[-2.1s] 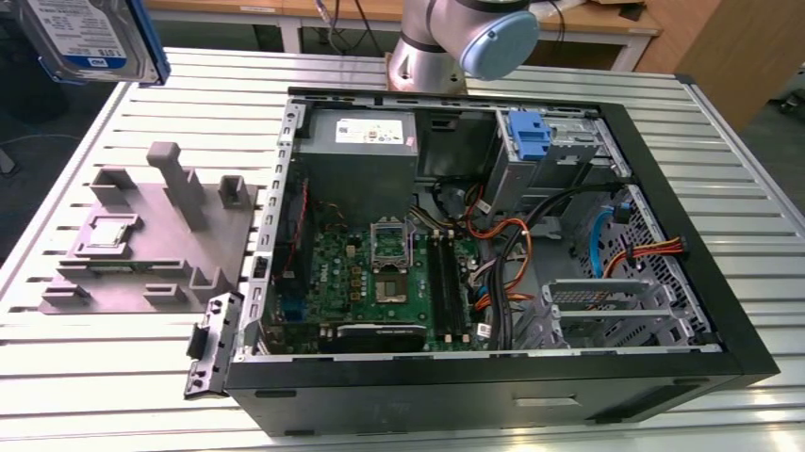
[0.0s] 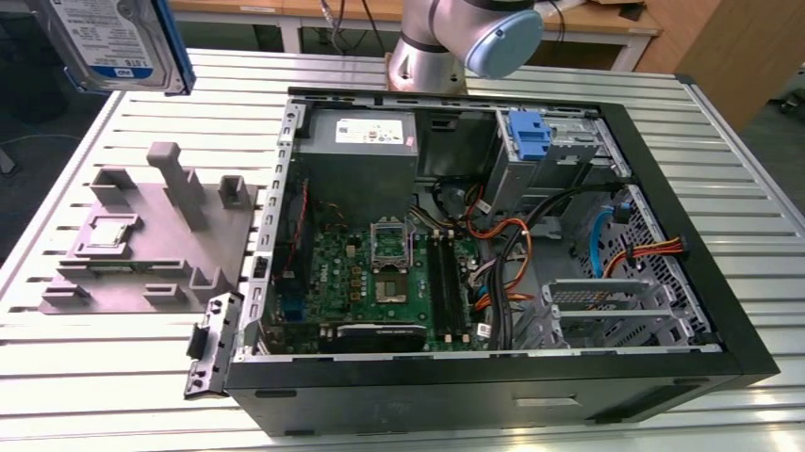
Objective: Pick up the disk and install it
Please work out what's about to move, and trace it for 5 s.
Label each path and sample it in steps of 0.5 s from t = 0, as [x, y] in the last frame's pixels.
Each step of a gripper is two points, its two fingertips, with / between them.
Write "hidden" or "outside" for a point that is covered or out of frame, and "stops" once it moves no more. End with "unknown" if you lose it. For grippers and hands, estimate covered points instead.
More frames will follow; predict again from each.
hard drive in blue caddy: [104, 21] [114, 23] [130, 25] [132, 31] [136, 37] [160, 38] [183, 40] [203, 43] [206, 49] [217, 54] [242, 57]
gripper: outside outside outside outside outside outside outside outside outside/[143, 6] outside/[155, 12] outside/[187, 15]

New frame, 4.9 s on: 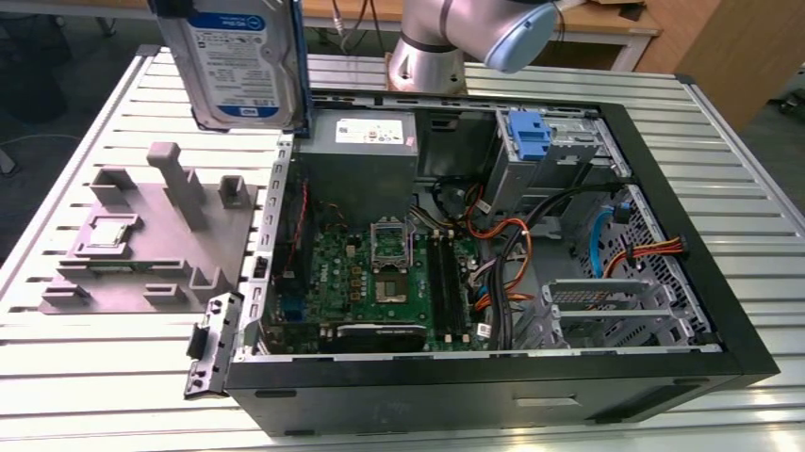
hard drive in blue caddy: [237, 56] [263, 58] [289, 60] [311, 62] [319, 67] [329, 72] [356, 75] [367, 82] [379, 89] [394, 96] [409, 104]
gripper: outside/[181, 15] [220, 1]/[212, 18] [250, 4]/[243, 21] [273, 7]/[268, 23] [277, 12]/[272, 29] [289, 19]/[284, 37] [317, 23]/[314, 41] [333, 29]/[331, 46] [333, 41]/[331, 60] [348, 51]/[346, 70] [368, 56]/[368, 75]

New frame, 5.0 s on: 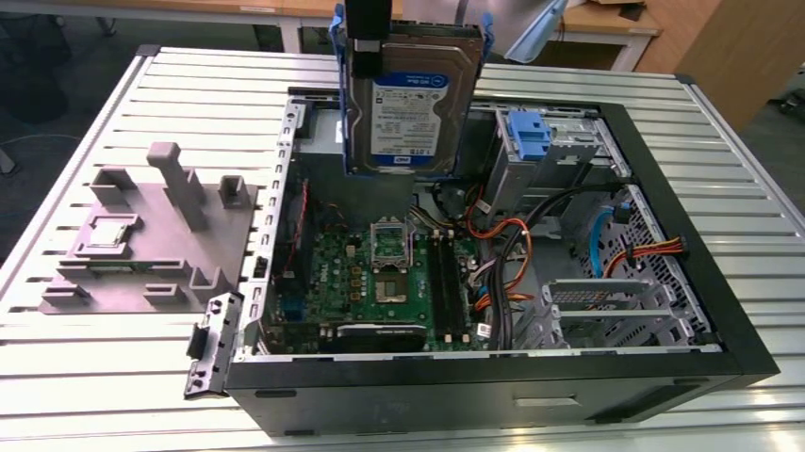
hard drive in blue caddy: [409, 104] [409, 104] [409, 104] [412, 105] [426, 107] [428, 108] stops
gripper: [368, 56]/[368, 75] [368, 56]/[368, 75] [368, 56]/[368, 75] [369, 56]/[369, 75] [385, 58]/[386, 77] stops

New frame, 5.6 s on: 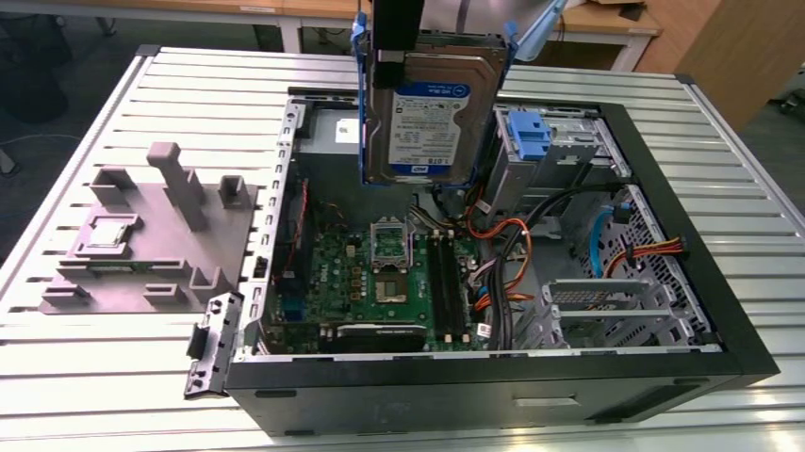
hard drive in blue caddy: [429, 114] [434, 125] [454, 130] [475, 133] [483, 144] [490, 154] [500, 164] [514, 173] [528, 181] [542, 190] [558, 197]
gripper: [388, 65]/[389, 84] [390, 75]/[391, 96] [415, 78]/[418, 100] [434, 82]/[437, 103] [436, 93]/[440, 115] [440, 104]/[444, 128] [462, 109]/[467, 134] [480, 114]/[486, 139] [484, 127]/[491, 153] [492, 139]/[500, 166] [518, 143]/[527, 170]

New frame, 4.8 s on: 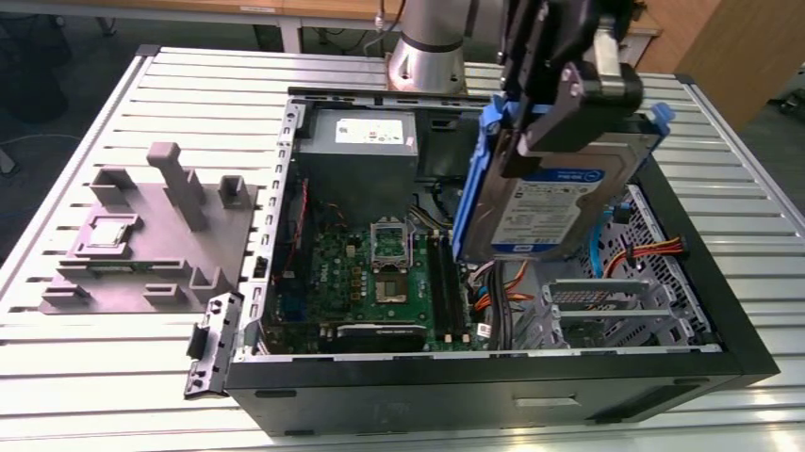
hard drive in blue caddy: [551, 195] [567, 201] [584, 208] [601, 214] [621, 220] [641, 225] [660, 229] [669, 232] [675, 234] stops
gripper: [507, 141]/[515, 169] [528, 146]/[538, 174] [537, 156]/[548, 186] [558, 162]/[570, 192] [580, 170]/[593, 200] [600, 178]/[614, 208] [624, 183]/[639, 214] [636, 188]/[652, 219] [639, 192]/[655, 222] [639, 196]/[655, 226] [638, 199]/[654, 229]

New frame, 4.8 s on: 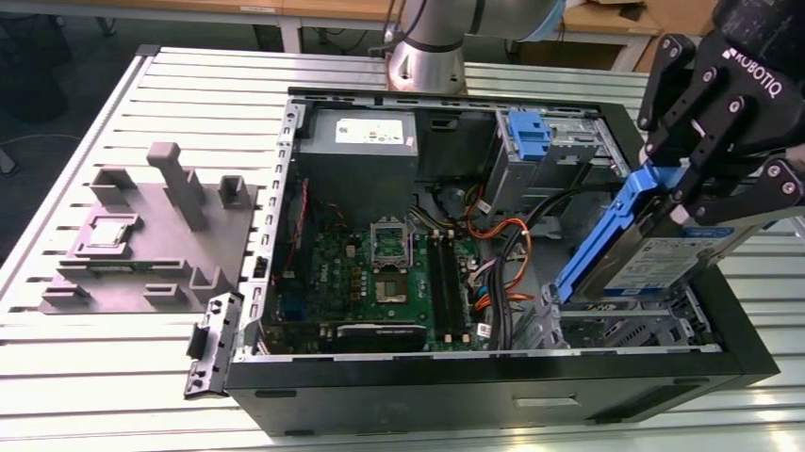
hard drive in blue caddy: [674, 237] [670, 240] [666, 243] [663, 246] [660, 249] [656, 252] [644, 263] [617, 291] [590, 320] stops
gripper: [639, 197]/[655, 227] [637, 200]/[653, 230] [635, 203]/[651, 233] [633, 206]/[649, 236] [630, 212]/[644, 242] [626, 217]/[641, 247] [626, 217]/[641, 247] [622, 217]/[640, 255] [618, 228]/[632, 259] [615, 243]/[622, 258] [613, 257]/[613, 257]

